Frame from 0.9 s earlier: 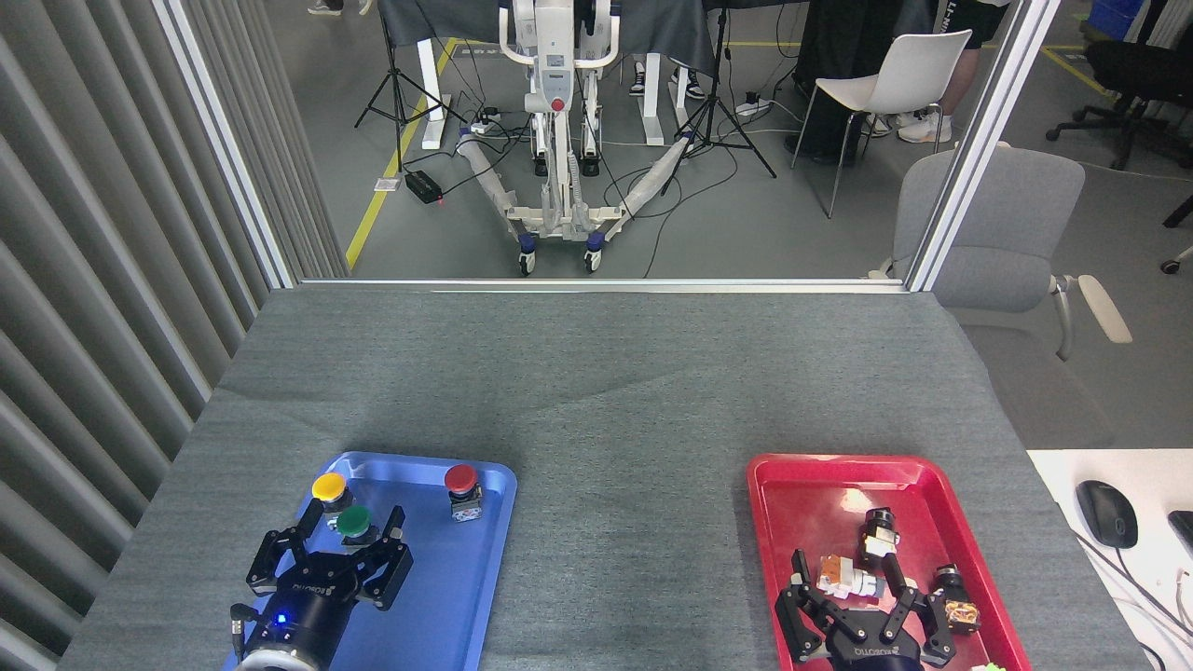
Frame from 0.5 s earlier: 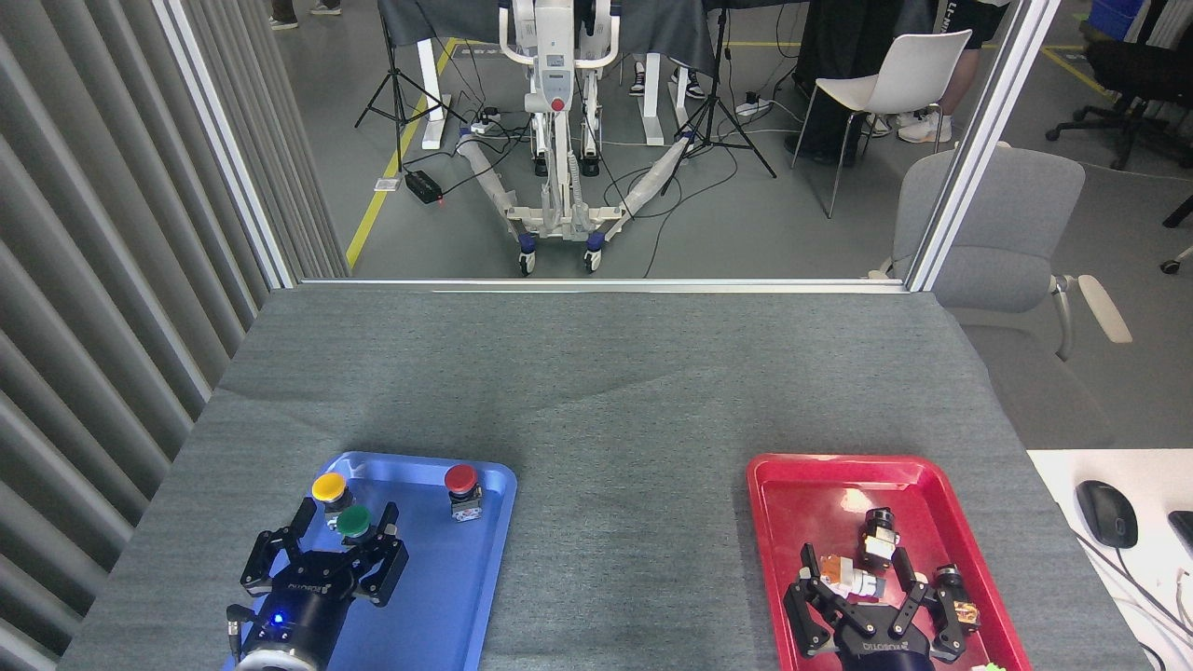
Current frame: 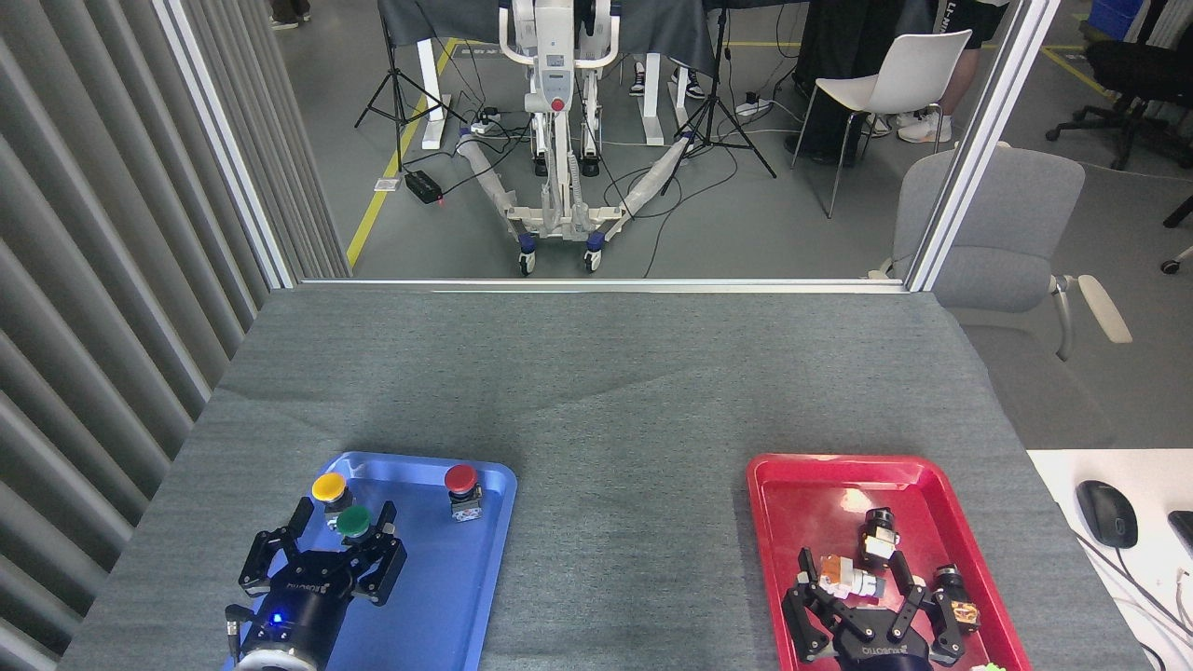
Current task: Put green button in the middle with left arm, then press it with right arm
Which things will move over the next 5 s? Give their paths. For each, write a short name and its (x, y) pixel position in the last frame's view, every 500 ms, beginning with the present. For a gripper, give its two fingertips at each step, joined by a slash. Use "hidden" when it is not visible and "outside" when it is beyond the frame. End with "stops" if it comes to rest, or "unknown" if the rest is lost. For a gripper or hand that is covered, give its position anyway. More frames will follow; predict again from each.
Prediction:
green push button: (358, 535) (358, 535) (358, 535) (358, 535) (358, 535) (358, 535) (354, 533) (472, 542) (588, 545) (629, 543) (623, 547)
robot's left gripper: (310, 494)/(385, 497) (310, 492)/(385, 495) (309, 483)/(386, 489) (290, 502)/(369, 506) (307, 542)/(381, 547) (322, 528)/(390, 532) (352, 515)/(367, 515) (424, 484)/(424, 484) (608, 518)/(608, 518) (636, 518)/(636, 518) (598, 517)/(656, 545)

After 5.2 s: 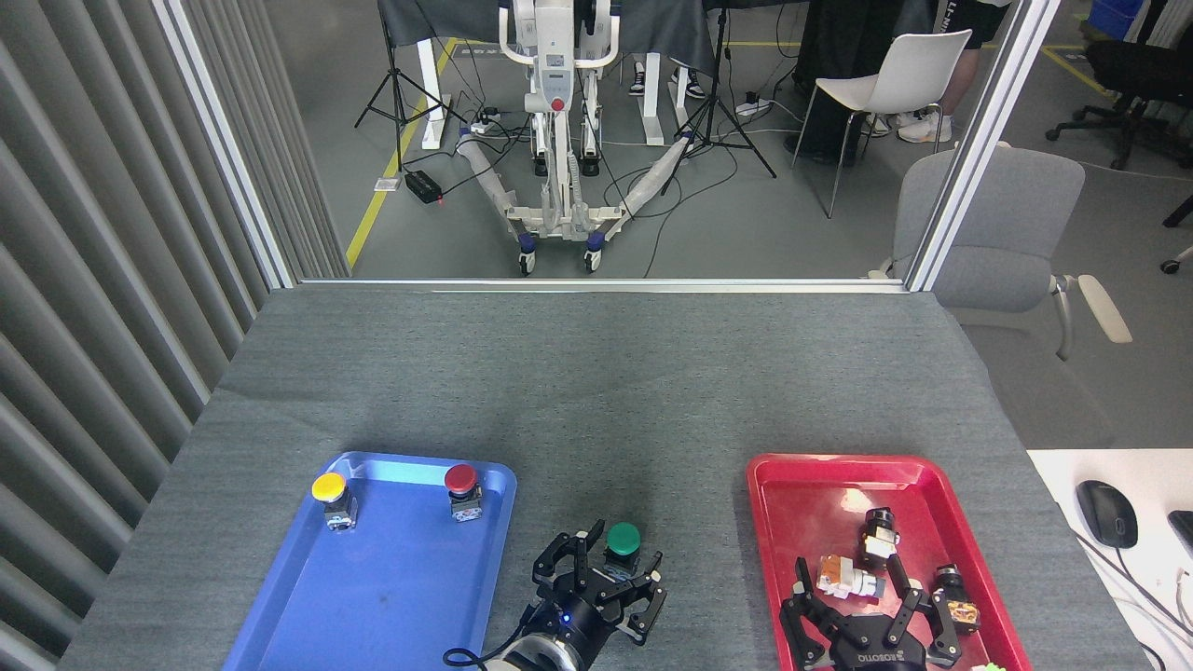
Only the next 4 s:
robot's left gripper: (598, 517)/(661, 549) (515, 495)/(588, 520) (305, 498)/(384, 511) (291, 489)/(371, 500) (256, 521)/(337, 527) (261, 529)/(341, 534) (266, 515)/(345, 519) (260, 509)/(341, 511) (247, 524)/(331, 521)
robot's right gripper: (887, 556)/(802, 560) (883, 556)/(801, 560) (771, 531)/(755, 534) (648, 512)/(648, 512) (605, 518)/(604, 518) (610, 525)/(609, 526) (625, 502)/(622, 503) (773, 514)/(696, 525) (874, 544)/(791, 548)

